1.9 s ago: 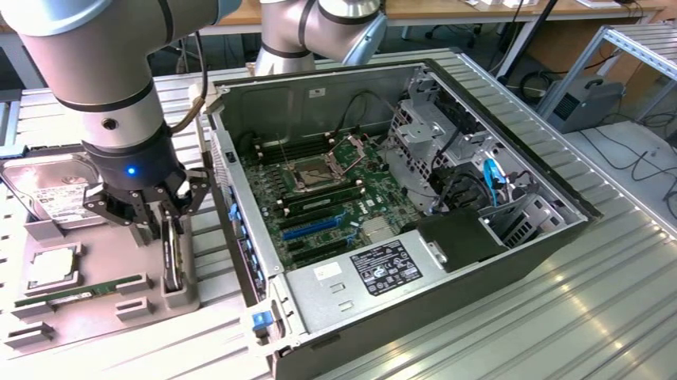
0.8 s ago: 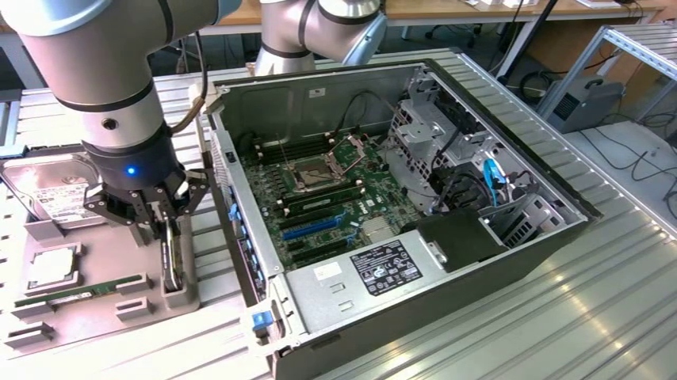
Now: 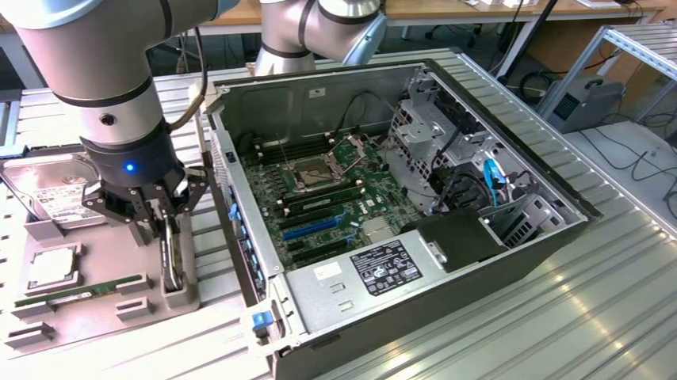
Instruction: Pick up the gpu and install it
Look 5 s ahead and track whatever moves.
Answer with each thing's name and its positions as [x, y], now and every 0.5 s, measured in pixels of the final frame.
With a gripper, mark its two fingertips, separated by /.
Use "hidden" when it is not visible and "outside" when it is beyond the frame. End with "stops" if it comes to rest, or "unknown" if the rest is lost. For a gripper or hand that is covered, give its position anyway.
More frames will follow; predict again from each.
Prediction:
graphics card: [170, 251] [170, 250] [170, 249] [169, 247] [169, 245] [168, 244] [168, 243] [167, 241] stops
gripper: [176, 228]/[162, 231] [175, 227]/[162, 230] [174, 224]/[161, 227] [174, 223]/[160, 226] [173, 222]/[159, 225] [173, 220]/[159, 223] [172, 219]/[158, 221] [171, 216]/[157, 219] [171, 215]/[156, 218] stops

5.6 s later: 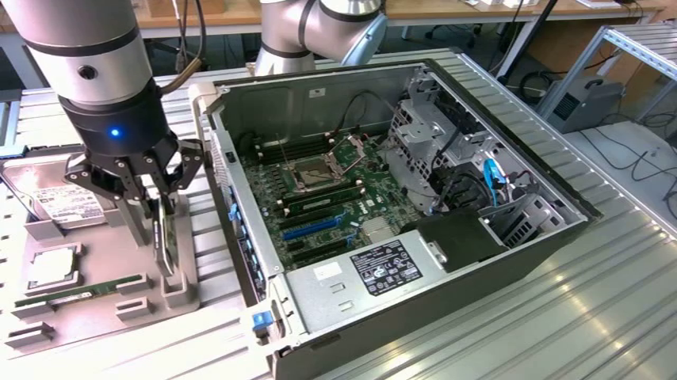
graphics card: [164, 235] [164, 234] [163, 232] [162, 230] [161, 228] [160, 226] [156, 218] [150, 205] [149, 201] stops
gripper: [169, 209]/[154, 212] [168, 207]/[153, 210] [167, 204]/[152, 207] [167, 202]/[151, 205] [166, 201]/[151, 204] [165, 199]/[150, 202] [162, 190]/[146, 193] [156, 173]/[139, 175] [155, 169]/[138, 171] stops

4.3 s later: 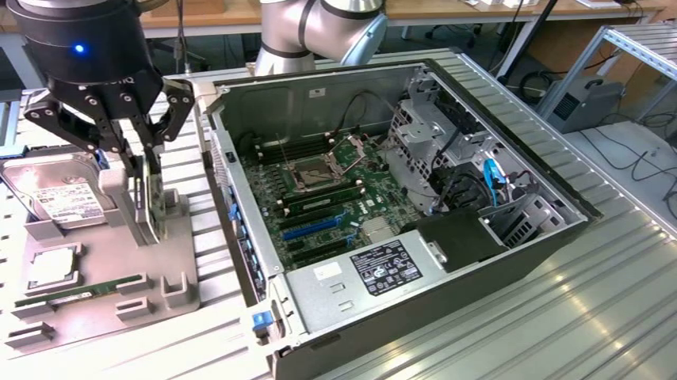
graphics card: [148, 201] [147, 198] [146, 195] [146, 193] [145, 191] [144, 189] [144, 186] [142, 183] [141, 180] stops
gripper: [154, 167]/[137, 170] [153, 165]/[136, 167] [153, 162]/[135, 165] [152, 160]/[135, 163] [151, 158]/[134, 161] [151, 156]/[133, 159] [150, 154]/[132, 157] [149, 151]/[131, 153] [148, 148]/[130, 150] [147, 145]/[129, 147] [147, 143]/[128, 145]

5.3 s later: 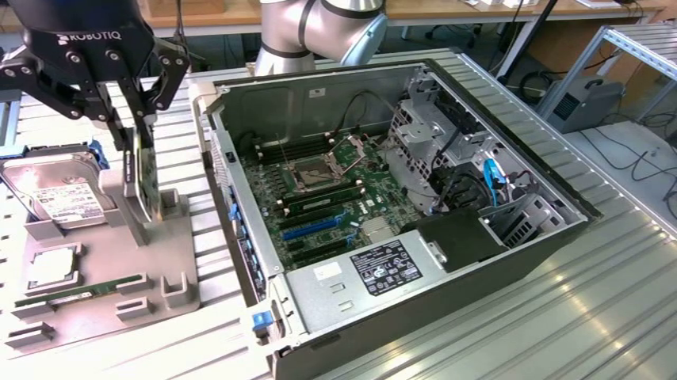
graphics card: [140, 175] [139, 172] [138, 169] [137, 167] [137, 165] [136, 163] [135, 160] [135, 158] [134, 155] stops
gripper: [146, 141]/[127, 144] [145, 138]/[126, 141] [145, 135]/[125, 138] [144, 133]/[124, 135] [143, 131]/[124, 133] [143, 128]/[123, 131] [142, 126]/[122, 129] [141, 124]/[121, 126] [140, 122]/[120, 124] stops

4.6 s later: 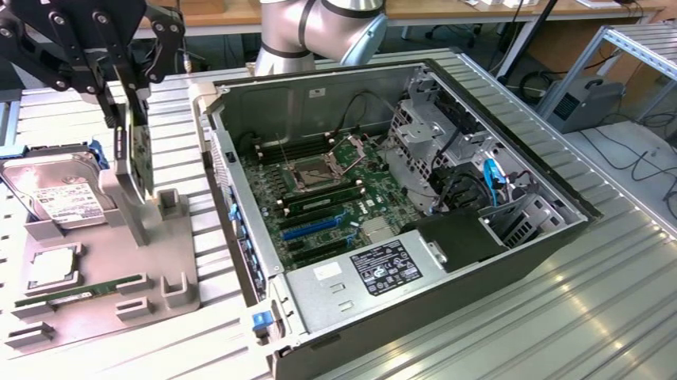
graphics card: [133, 152] [133, 151] [133, 150] [139, 149] [144, 148] [151, 147] [157, 146] [163, 144] [169, 143] [175, 142] [181, 141]
gripper: [139, 118]/[119, 121] [139, 117]/[119, 119] [139, 117]/[119, 119] [145, 116]/[125, 118] [151, 115]/[131, 118] [158, 114]/[138, 117] [163, 114]/[144, 116] [169, 113]/[150, 115] [175, 112]/[156, 114] [180, 111]/[161, 113] [186, 110]/[167, 112]

